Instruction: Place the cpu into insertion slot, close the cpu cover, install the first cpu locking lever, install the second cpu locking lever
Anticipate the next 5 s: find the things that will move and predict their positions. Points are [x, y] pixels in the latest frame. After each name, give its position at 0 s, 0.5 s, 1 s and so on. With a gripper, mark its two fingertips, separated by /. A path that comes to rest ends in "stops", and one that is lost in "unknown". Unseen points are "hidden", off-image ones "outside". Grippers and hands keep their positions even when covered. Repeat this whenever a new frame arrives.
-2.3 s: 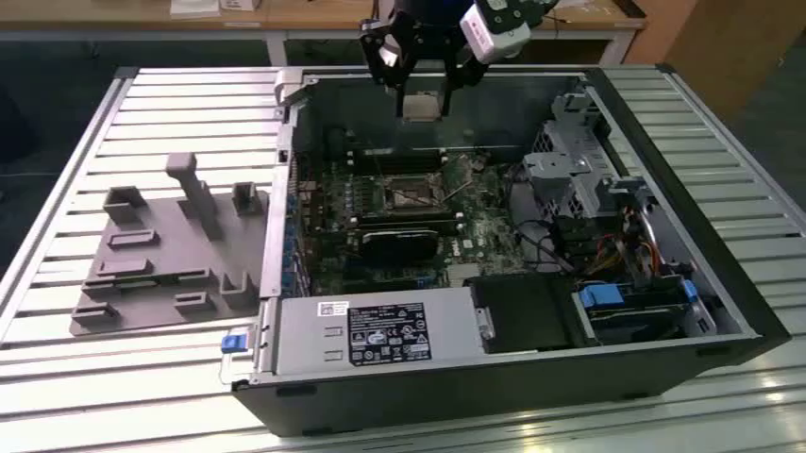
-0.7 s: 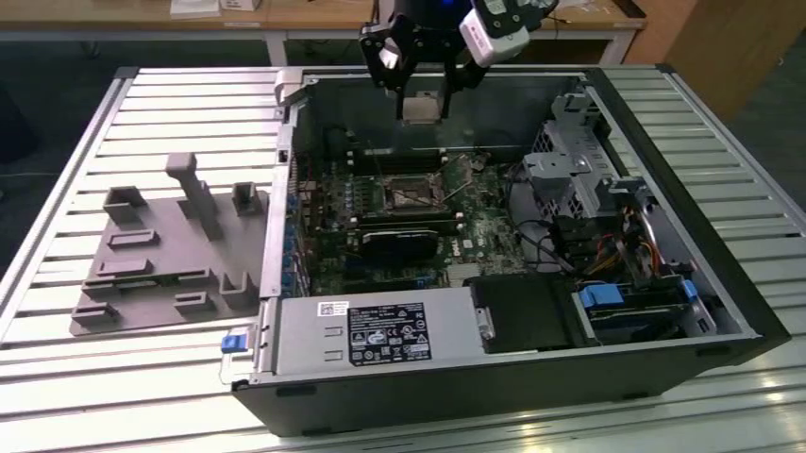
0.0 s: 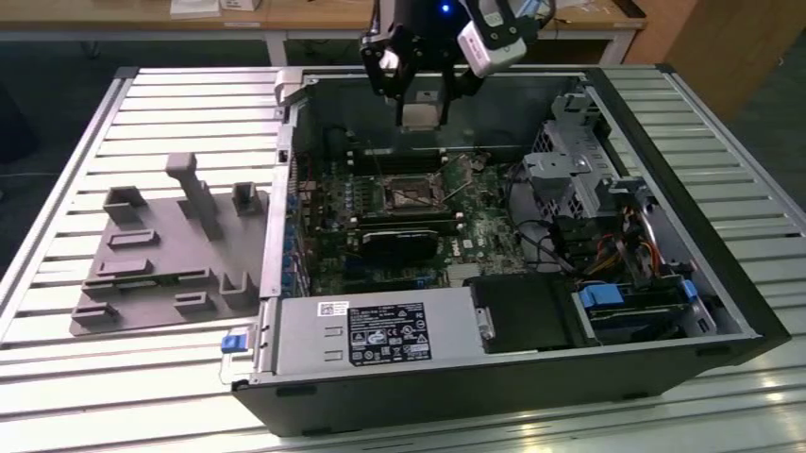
silver square CPU: [421, 116] [420, 121] [419, 125] [419, 128] [419, 133] [419, 137] [419, 141] [419, 146] [419, 149] stops
gripper: [437, 131]/[402, 131] [436, 136]/[401, 137] [435, 139]/[401, 140] [435, 142]/[401, 143] [434, 146]/[400, 146] [434, 150]/[400, 150] [435, 154]/[402, 151] [435, 158]/[402, 154] [436, 162]/[403, 156] [436, 167]/[404, 159] [436, 171]/[406, 161]

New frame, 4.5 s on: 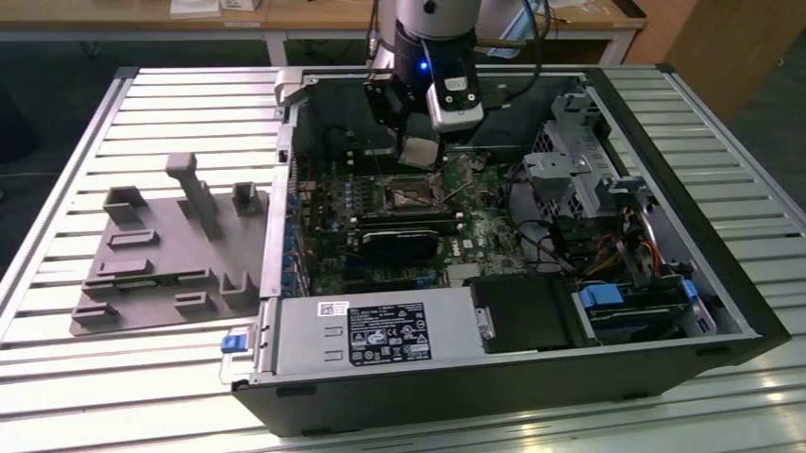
gripper: [436, 167]/[404, 159] [436, 171]/[406, 161] [436, 175]/[407, 163] [436, 178]/[408, 164] [436, 180]/[410, 165] [436, 182]/[411, 165] [436, 183]/[413, 165] [435, 184]/[415, 165] stops

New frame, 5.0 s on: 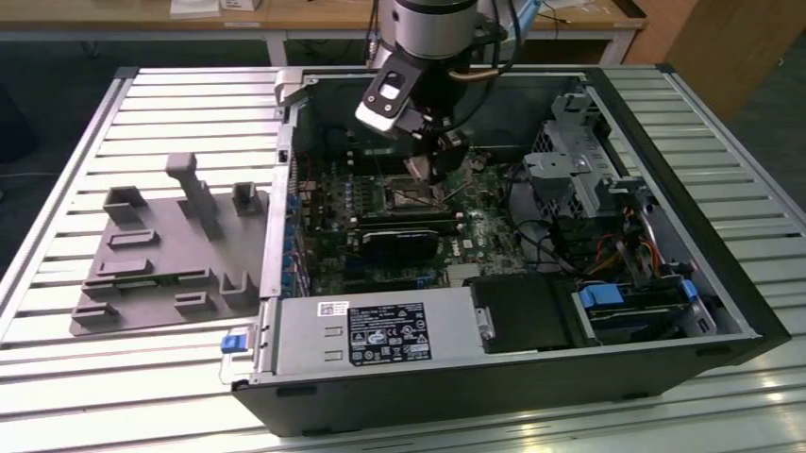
silver square CPU: [424, 166] [425, 167] [425, 170] [423, 172] [421, 175] [419, 176] [418, 177] [417, 177] [416, 180] stops
gripper: [434, 188]/[421, 165] [433, 189]/[423, 166] [431, 193]/[424, 169] [429, 194]/[422, 171] [425, 196]/[419, 173] [423, 196]/[417, 173] [420, 196]/[414, 173] [418, 196]/[413, 173] [417, 198]/[411, 176] stops

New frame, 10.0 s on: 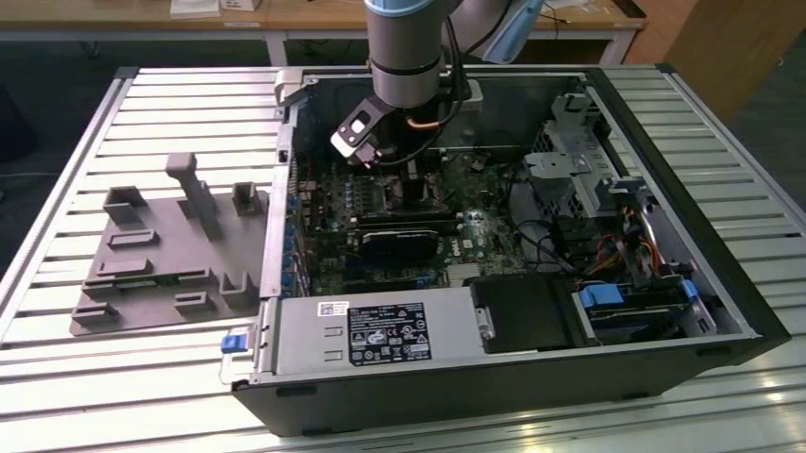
gripper: [410, 208]/[407, 186] [410, 210]/[407, 184] [411, 206]/[407, 181] [411, 203]/[408, 177] [411, 202]/[408, 177] [411, 200]/[408, 180] [410, 196]/[409, 186] [410, 192]/[409, 189] stops

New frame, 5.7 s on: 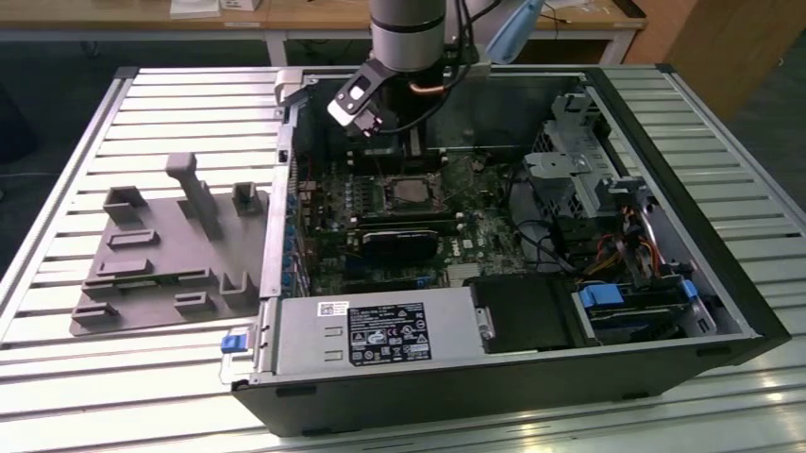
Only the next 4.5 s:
gripper: [411, 178]/[411, 178] [412, 174]/[412, 174] [413, 170]/[413, 170] [414, 170]/[414, 169] [414, 170]/[414, 169] [414, 170]/[414, 169] [414, 168]/[414, 168] [415, 167]/[415, 167] [420, 166]/[420, 166] [432, 166]/[432, 166]

